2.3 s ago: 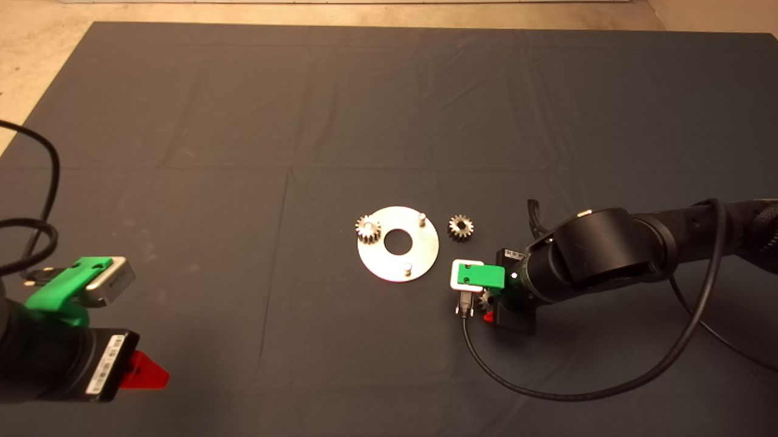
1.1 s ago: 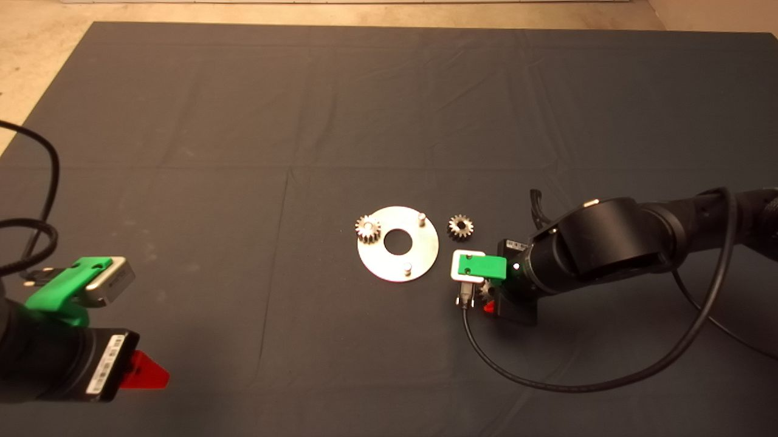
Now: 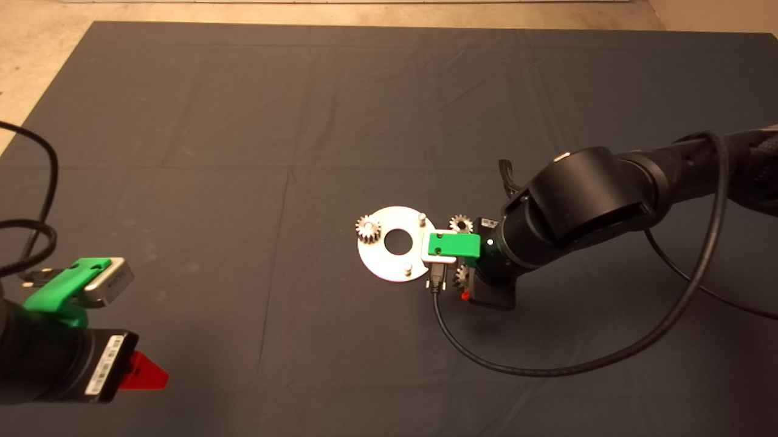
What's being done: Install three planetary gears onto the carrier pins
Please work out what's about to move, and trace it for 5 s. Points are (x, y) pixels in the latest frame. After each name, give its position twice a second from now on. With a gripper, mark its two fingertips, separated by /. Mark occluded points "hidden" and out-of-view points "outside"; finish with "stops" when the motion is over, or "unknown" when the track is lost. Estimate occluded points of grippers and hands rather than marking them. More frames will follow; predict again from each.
small silver gear: (467, 278) (428, 262) hidden hidden hidden hidden hidden hidden hidden hidden hidden
robot's right gripper: (463, 294)/(464, 270) (427, 285)/(431, 263) (415, 278)/(419, 256) (408, 273)/(413, 252) (405, 274)/(410, 253) (405, 275)/(410, 254) stops

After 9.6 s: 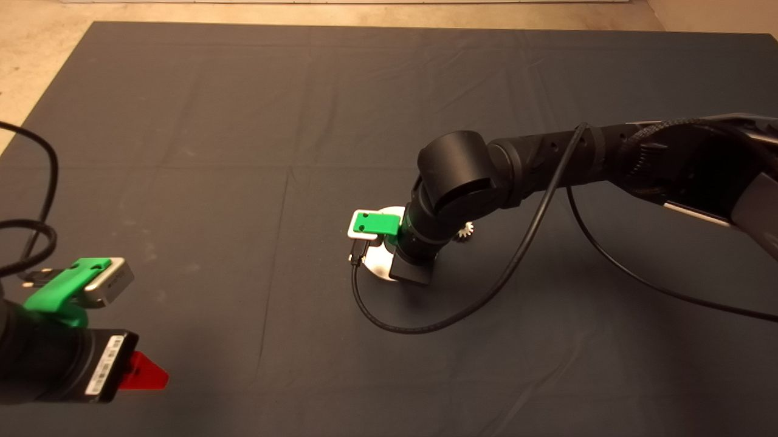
robot's right gripper: (400, 272)/(406, 252) (399, 269)/(404, 249) (401, 268)/(406, 248) (404, 268)/(409, 248) (411, 266)/(416, 246) (418, 265)/(423, 245) (424, 267)/(430, 247) (425, 267)/(431, 247) (426, 268)/(433, 245) (426, 263)/(436, 235) (440, 248)/(455, 215)

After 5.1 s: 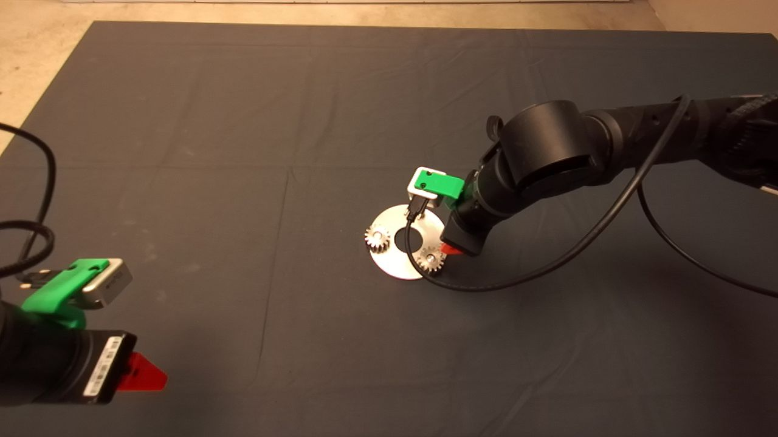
robot's right gripper: (443, 247)/(459, 214) (462, 247)/(485, 215) (463, 243)/(494, 210) (461, 232)/(495, 200) (455, 230)/(490, 198) (455, 236)/(491, 207) (456, 237)/(492, 209) (457, 241)/(493, 214) (455, 244)/(489, 219) (455, 243)/(485, 220) (453, 239)/(480, 220)

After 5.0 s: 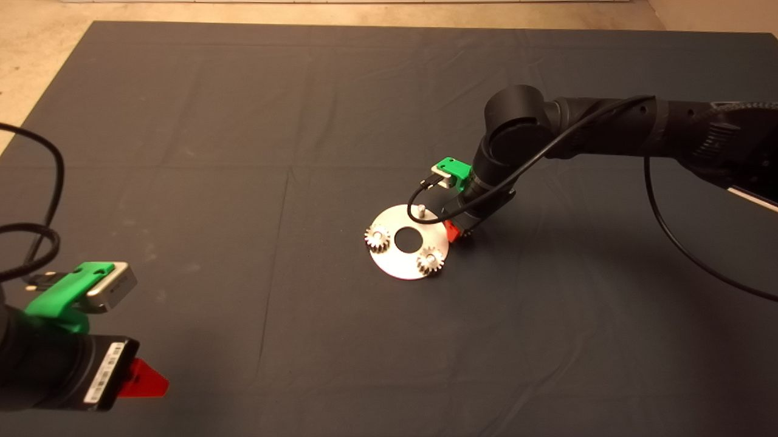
small silver gear: (461, 227) (461, 227) (461, 227) (462, 227) (462, 226) (463, 226) (467, 201) (464, 181) (453, 183) (443, 192) (432, 200)
robot's left gripper: (88, 392)/(155, 390) (88, 392)/(155, 390) (88, 392)/(155, 390) (87, 393)/(155, 391) (88, 393)/(155, 392) (88, 392)/(154, 393) (84, 398)/(150, 401) (80, 404)/(146, 408) (79, 406)/(145, 410) stops
robot's right gripper: (453, 239)/(480, 220) (455, 236)/(478, 220) (454, 236)/(474, 222) (456, 235)/(472, 223) (456, 234)/(471, 224) (457, 233)/(471, 223) (458, 218)/(474, 209) (459, 188)/(475, 179) (445, 184)/(462, 175) (426, 193)/(443, 184) (420, 208)/(436, 198)

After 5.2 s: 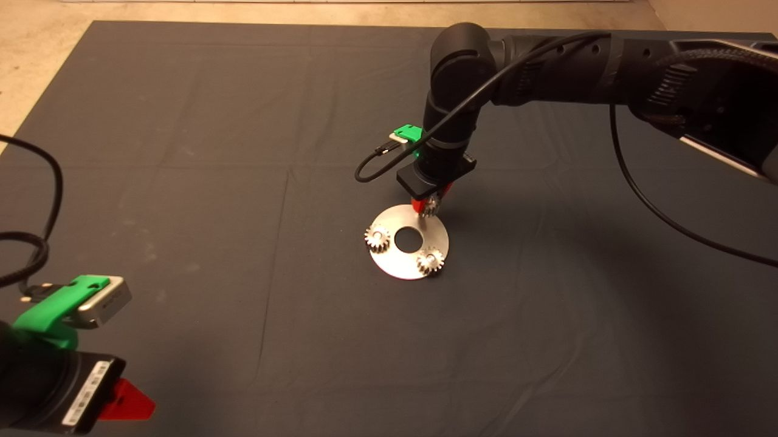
robot's left gripper: (74, 409)/(141, 412) (68, 414)/(136, 416) (67, 416)/(135, 417) (67, 416)/(135, 417) stops

